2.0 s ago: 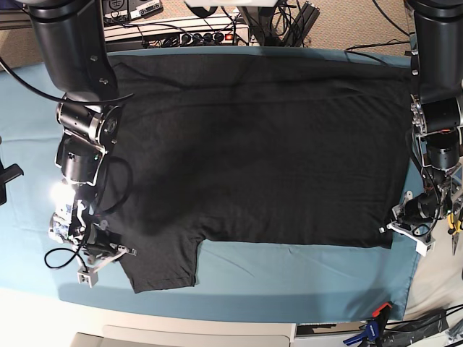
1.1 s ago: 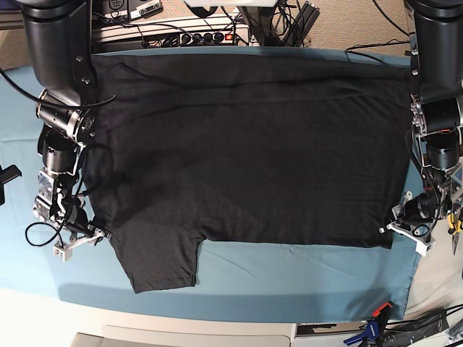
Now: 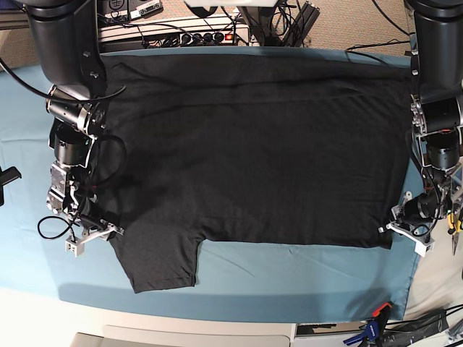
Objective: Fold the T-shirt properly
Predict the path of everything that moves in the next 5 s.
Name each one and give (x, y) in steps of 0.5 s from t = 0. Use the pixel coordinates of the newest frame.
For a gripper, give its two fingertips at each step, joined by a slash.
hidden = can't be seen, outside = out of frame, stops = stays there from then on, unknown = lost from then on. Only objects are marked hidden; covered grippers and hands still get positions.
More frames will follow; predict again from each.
black T-shirt: (239, 156) (239, 156) (242, 155) (241, 147) (239, 139) (237, 124) (236, 121) (236, 120) (235, 118) stops
robot's left gripper: (390, 228)/(390, 229) (390, 228)/(390, 229) (391, 232)/(391, 232) (405, 213)/(404, 213) (405, 182)/(405, 182) (419, 181)/(419, 181) (417, 169)/(417, 169) (414, 154)/(414, 154) (426, 155)/(426, 156) (424, 145)/(424, 145) (423, 144)/(422, 144)
robot's right gripper: (121, 227)/(107, 221) (117, 223)/(116, 223) (125, 225)/(124, 225) (100, 188)/(99, 188) (104, 170)/(103, 171) (80, 168)/(79, 168) (89, 142)/(88, 142) (94, 140)/(93, 140) (86, 124)/(85, 124) (77, 122)/(76, 122) (77, 122)/(76, 122)

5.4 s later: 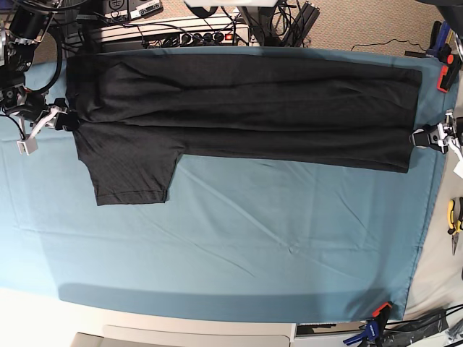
robot's left gripper: (421, 141)/(416, 145) (424, 145)/(419, 148) (421, 167)/(414, 167) (420, 167)/(413, 167) stops
robot's right gripper: (81, 121)/(72, 121) (48, 171)/(39, 169) (85, 199)/(77, 194) (111, 204)/(106, 197) (112, 196)/(111, 195) (116, 198)/(116, 198) (108, 197)/(107, 197) (83, 194)/(74, 188) (112, 191)/(104, 186) (117, 189)/(116, 189) (122, 193)/(121, 193)

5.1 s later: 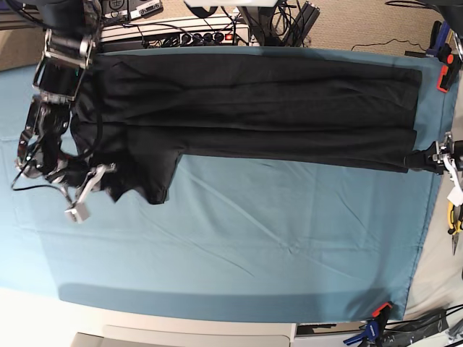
black T-shirt: (236, 114) (241, 109) stops
robot's left gripper: (417, 167)/(410, 167) (417, 167)/(410, 168) (417, 167)/(410, 168) (417, 167)/(410, 168) (418, 167)/(410, 167) (439, 142)/(430, 143) (410, 132)/(403, 134) (406, 127)/(400, 130) (403, 125)/(397, 128) (395, 126)/(389, 129) (403, 128)/(398, 132)
robot's right gripper: (123, 181)/(123, 181) (154, 112)/(153, 112) (163, 73)/(162, 74) (162, 60)/(162, 60) (170, 59)/(159, 71) (153, 105)/(138, 115) (141, 115)/(125, 124) stops

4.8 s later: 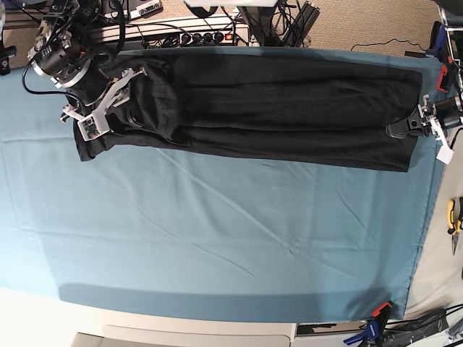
black T-shirt: (242, 107) (242, 107) (242, 107) (242, 107) (242, 107) (242, 107) (239, 107) (230, 106) (223, 106) stops
robot's left gripper: (396, 125)/(391, 128) (403, 128)/(398, 132) (401, 126)/(397, 130) (402, 119)/(398, 123) (397, 122)/(395, 124) (396, 124)/(396, 125) (377, 110)/(377, 110) (346, 100)/(345, 100) (342, 103)/(341, 102) (346, 118)/(345, 117) (339, 124)/(338, 123)
robot's right gripper: (143, 115)/(127, 124) (143, 116)/(127, 125) (143, 116)/(127, 125) (143, 116)/(127, 125) (143, 116)/(127, 125) (143, 116)/(127, 125) (119, 121)/(102, 126) (94, 122)/(76, 124) (93, 123)/(75, 125) (91, 122)/(73, 124) (76, 111)/(59, 111)

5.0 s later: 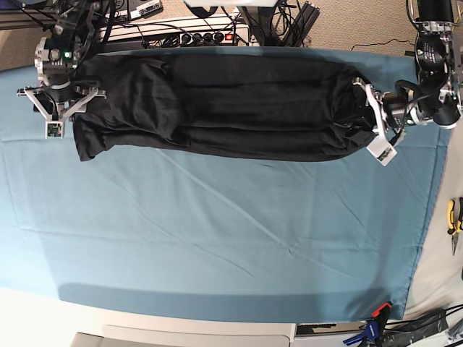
black T-shirt: (222, 106) (207, 106) (197, 105) (191, 105) (186, 105) (182, 105) stops
robot's left gripper: (339, 124)/(338, 123) (284, 103)/(283, 102) (247, 108)/(246, 107) (230, 116)/(229, 115) (200, 119)/(199, 117) (187, 118)/(186, 117) (181, 112)/(180, 110) (182, 124)/(181, 123) (179, 130)/(168, 113) (205, 157)/(205, 157) (233, 133)/(233, 133)

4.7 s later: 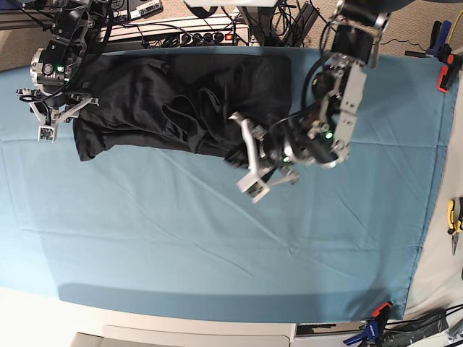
robot's left gripper: (233, 160)/(232, 160) (233, 131)/(233, 131) (219, 116)/(219, 115) (202, 88)/(202, 88) (190, 74)/(190, 73) (197, 94)/(197, 93) (200, 88)/(200, 87) (195, 78)/(194, 78) (212, 116)/(211, 116) (187, 120)/(187, 120) (162, 127)/(162, 127)

